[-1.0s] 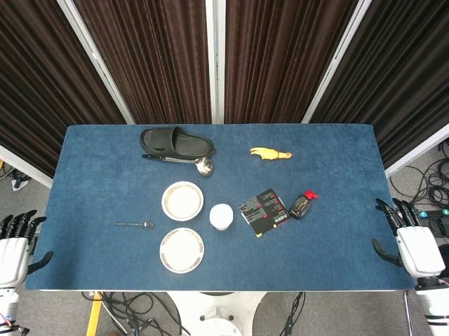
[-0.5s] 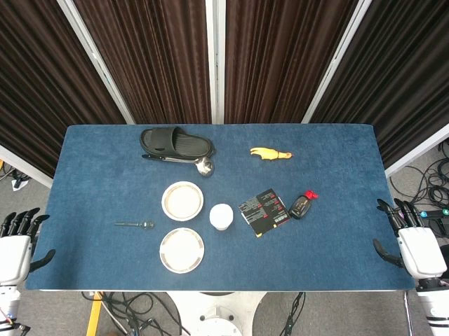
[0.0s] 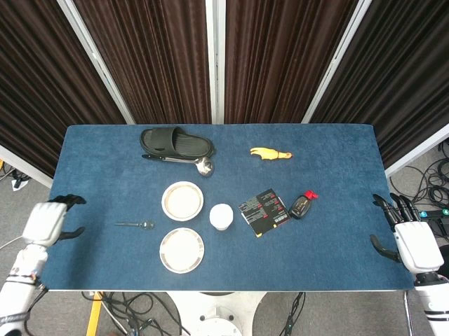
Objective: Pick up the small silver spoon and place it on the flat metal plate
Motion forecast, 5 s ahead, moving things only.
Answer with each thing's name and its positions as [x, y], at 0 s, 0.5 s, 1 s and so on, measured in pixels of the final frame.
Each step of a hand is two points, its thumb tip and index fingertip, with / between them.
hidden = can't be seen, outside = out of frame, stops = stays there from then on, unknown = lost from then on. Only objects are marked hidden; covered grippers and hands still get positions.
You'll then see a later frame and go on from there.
small silver spoon: [138, 225] [138, 225] [138, 225] [138, 225] [138, 224] [139, 218] [150, 198] [168, 190] [168, 192] [173, 195] [173, 197]
left robot hand: [84, 228]/[86, 202] [120, 225]/[121, 209] [126, 229]/[126, 219] [126, 228]/[126, 220] [126, 227]/[127, 220] [128, 219]/[129, 213] [137, 196]/[139, 190] [155, 187]/[158, 181] [161, 190]/[164, 183] [167, 194]/[170, 188] [162, 195]/[165, 188]
right robot hand: [371, 235]/[373, 195] [372, 234]/[374, 194] [371, 235]/[373, 195] [372, 235]/[375, 195] [372, 235]/[374, 195] [375, 234]/[377, 194] [380, 231]/[383, 190] [383, 230]/[387, 190] stops

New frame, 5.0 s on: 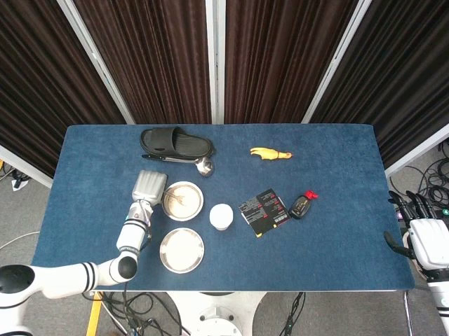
small silver spoon: [173, 197] [175, 195] [192, 195] [209, 206] [213, 209] [216, 210] [214, 207] [215, 209] [216, 213] [176, 234] [175, 242]
left robot hand: [162, 195]/[165, 188] [162, 195]/[162, 188] [177, 193]/[179, 187] [196, 203]/[198, 196] [201, 205]/[206, 198] [212, 209]/[219, 201] [209, 205]/[215, 197] [210, 207]/[217, 199] [203, 208]/[208, 200] [175, 231]/[177, 223] [172, 242]/[177, 233]
right robot hand: [384, 232]/[389, 190] [384, 231]/[388, 190] [389, 225]/[393, 183] [391, 223]/[395, 181] [391, 225]/[396, 184] [393, 227]/[397, 185] [392, 227]/[397, 185] [393, 227]/[399, 185] [392, 227]/[397, 186] [388, 226]/[391, 186] [386, 228]/[389, 186]

